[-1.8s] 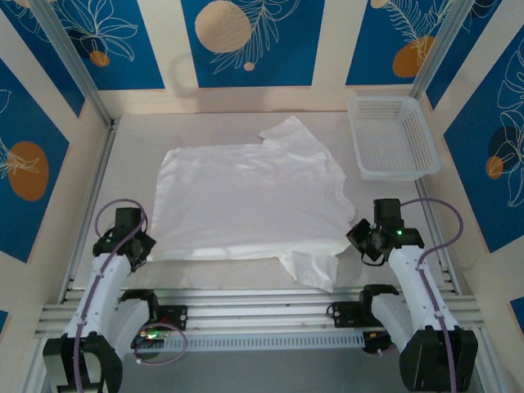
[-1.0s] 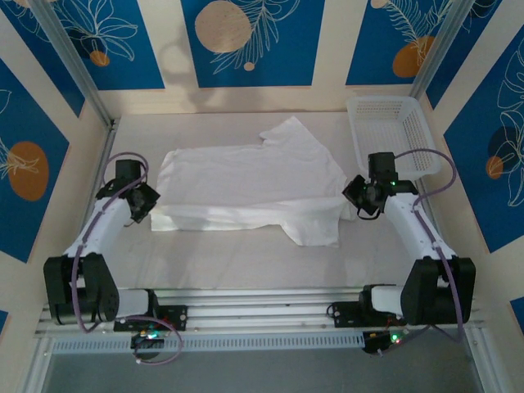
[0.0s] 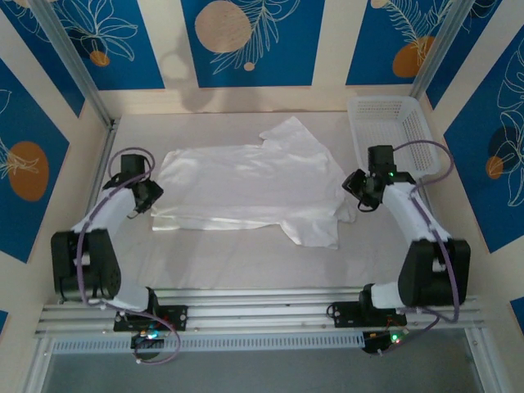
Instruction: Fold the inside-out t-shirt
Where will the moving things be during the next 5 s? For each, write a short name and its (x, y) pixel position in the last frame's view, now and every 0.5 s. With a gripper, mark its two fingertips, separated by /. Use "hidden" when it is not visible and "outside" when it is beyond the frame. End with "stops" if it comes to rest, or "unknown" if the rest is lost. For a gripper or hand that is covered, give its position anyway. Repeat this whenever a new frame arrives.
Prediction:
white t-shirt: (259, 187) (259, 187) (258, 186) (256, 182) (255, 182) (255, 182) (255, 182) (255, 182) (249, 191) (245, 215) (247, 221)
robot's left gripper: (147, 202)/(155, 194) (221, 198)/(232, 200) (233, 208)/(245, 216) (233, 209)/(247, 219) (226, 205)/(244, 216) (223, 206)/(241, 217) (221, 206)/(239, 216) (201, 201)/(203, 201) (188, 203)/(188, 203) (172, 243)/(172, 243) (164, 200)/(175, 195)
robot's right gripper: (349, 186)/(359, 194) (333, 241)/(344, 248) (322, 218)/(323, 219) (319, 155)/(328, 163) (295, 196)/(305, 203) (285, 192)/(293, 197) (285, 183)/(286, 183) (309, 184)/(309, 185) (316, 204)/(316, 205) (323, 241)/(324, 241) (314, 163)/(322, 165)

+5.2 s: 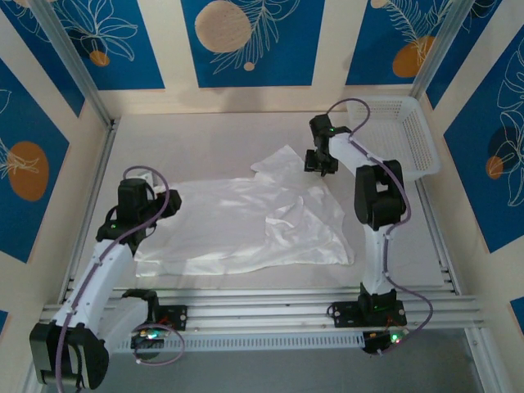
robot's left gripper: (164, 200)/(175, 196) (165, 201)/(176, 197) (166, 201)/(177, 198) (166, 202)/(178, 198) (166, 202)/(178, 198) (153, 181)/(166, 175) (152, 186)/(162, 182) (163, 189)/(168, 187) (151, 188)/(151, 188) (147, 177)/(147, 177) (146, 210)/(146, 210)
robot's right gripper: (311, 169)/(324, 170) (300, 171)/(312, 170) (300, 174)/(315, 173) (306, 172)/(318, 171) (306, 172)/(307, 172) (310, 156)/(310, 156) (307, 162)/(307, 162) (305, 164)/(306, 164) (317, 166)/(318, 166) (317, 164)/(317, 164) (326, 185)/(326, 185)

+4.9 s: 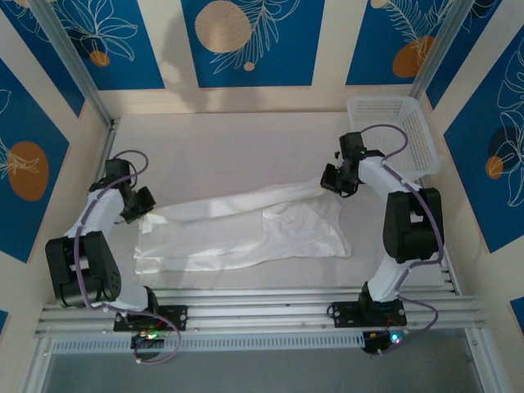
robot's left gripper: (147, 209)/(147, 209) (140, 216)/(143, 213) (142, 203)/(158, 192) (165, 211)/(183, 204) (165, 210)/(183, 203) (166, 210)/(184, 203) (188, 205)/(205, 201) (192, 206)/(210, 204) (181, 209)/(196, 205) (163, 219)/(169, 218) (148, 200)/(152, 198)
robot's right gripper: (326, 186)/(326, 186) (322, 207)/(324, 208) (315, 178)/(328, 184) (306, 187)/(316, 191) (311, 187)/(311, 187) (319, 226)/(329, 230) (285, 202)/(296, 204) (277, 211)/(278, 211) (275, 233)/(282, 234) (297, 222)/(299, 223) (316, 230)/(316, 230)

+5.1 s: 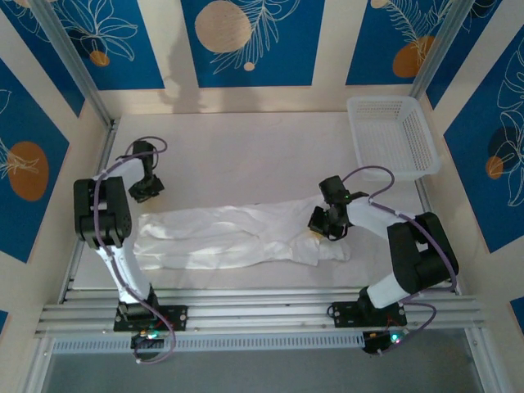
white t-shirt: (246, 234) (246, 234) (245, 231) (242, 210) (230, 200) (224, 201) (225, 201) (229, 200) stops
robot's left gripper: (147, 198)/(151, 196) (174, 193)/(174, 193) (192, 226)/(192, 226) (225, 166)/(225, 166) (237, 142)/(237, 142) (201, 142)/(211, 138) (186, 228)/(200, 224) (187, 239)/(202, 230) (205, 250)/(214, 243) (207, 250)/(219, 244) (221, 244)/(224, 243)
robot's right gripper: (316, 230)/(316, 230) (318, 217)/(318, 217) (315, 224)/(315, 224) (302, 229)/(303, 229) (232, 248)/(232, 248) (269, 217)/(275, 220) (251, 239)/(261, 242) (253, 240)/(254, 241) (261, 236)/(262, 236) stops

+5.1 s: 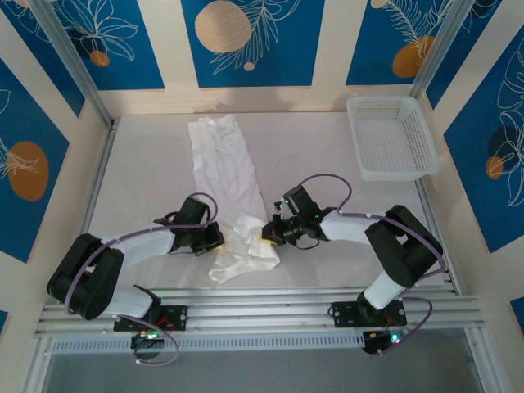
white t-shirt: (232, 199) (231, 189) (230, 179) (229, 169) (230, 167) (231, 166) (233, 168) (242, 186) (248, 199) (251, 207) (251, 207)
robot's left gripper: (223, 243)/(223, 242) (214, 249)/(214, 249) (204, 196)/(204, 196) (206, 161)/(206, 161) (190, 148)/(201, 141) (184, 194)/(195, 188) (199, 194)/(202, 191) (202, 209)/(202, 209) (209, 244)/(218, 239) (220, 230)/(229, 225) (227, 224)/(229, 223)
robot's right gripper: (261, 238)/(261, 238) (269, 250)/(270, 250) (260, 185)/(260, 185) (255, 158)/(255, 158) (248, 133)/(261, 138) (267, 187)/(279, 191) (251, 188)/(258, 191) (262, 203)/(262, 203) (288, 227)/(297, 231) (290, 216)/(299, 222) (284, 208)/(293, 214)

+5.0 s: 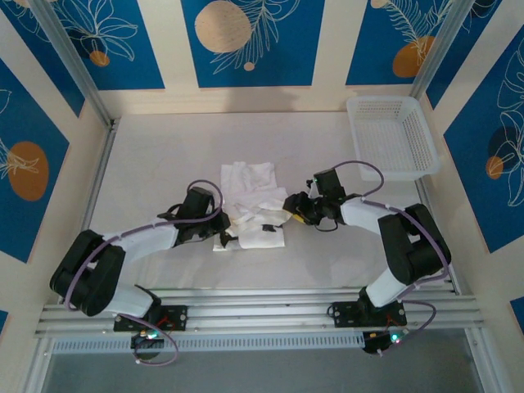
white t-shirt: (251, 207) (249, 206) (249, 206) (247, 200) (246, 199) (246, 199) (244, 200) (244, 201) (244, 201) (244, 202) (236, 131)
robot's left gripper: (227, 223)/(229, 223) (224, 193)/(224, 193) (222, 169)/(222, 169) (209, 153)/(217, 147) (211, 175)/(221, 169) (219, 175)/(229, 169) (223, 173)/(227, 171) (230, 172)/(230, 172) (230, 172)/(230, 172) (230, 167)/(230, 167) (209, 135)/(209, 135)
robot's right gripper: (284, 208)/(293, 214) (276, 196)/(277, 197) (267, 169)/(268, 170) (277, 149)/(286, 155) (272, 169)/(282, 174) (259, 168)/(270, 172) (255, 170)/(264, 174) (269, 165)/(282, 170) (260, 172)/(268, 174) (260, 172)/(261, 172) (256, 134)/(257, 133)

